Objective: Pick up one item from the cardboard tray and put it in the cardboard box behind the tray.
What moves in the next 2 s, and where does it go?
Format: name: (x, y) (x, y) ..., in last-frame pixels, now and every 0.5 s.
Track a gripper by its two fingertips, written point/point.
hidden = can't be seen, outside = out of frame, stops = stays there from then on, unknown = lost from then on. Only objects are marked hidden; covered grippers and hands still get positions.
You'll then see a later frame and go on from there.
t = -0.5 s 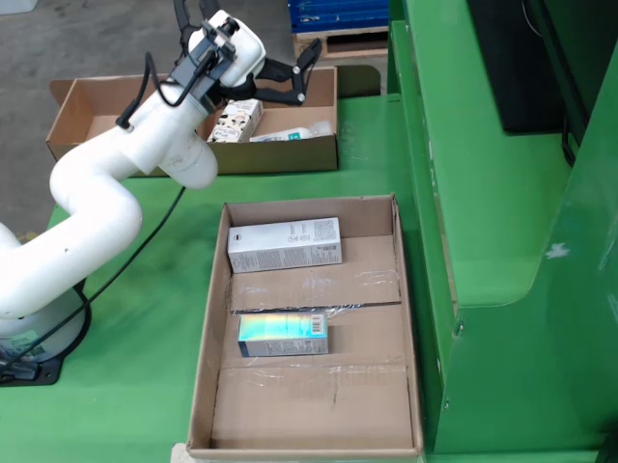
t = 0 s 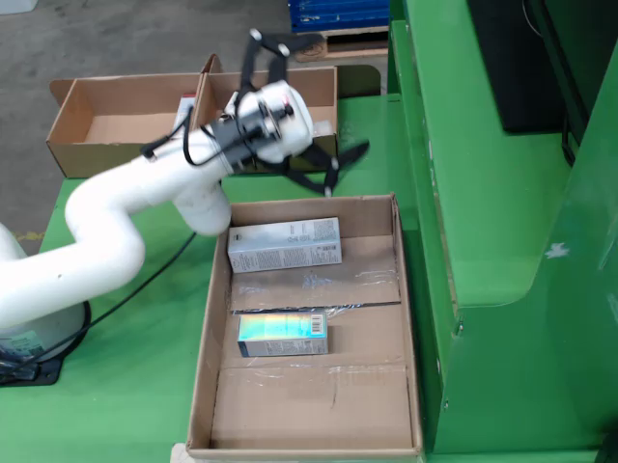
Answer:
robot's right gripper: (310, 41)/(358, 126) (368, 150)/(376, 240) (381, 175)/(375, 263) (373, 157)/(368, 250) (359, 142)/(355, 239)

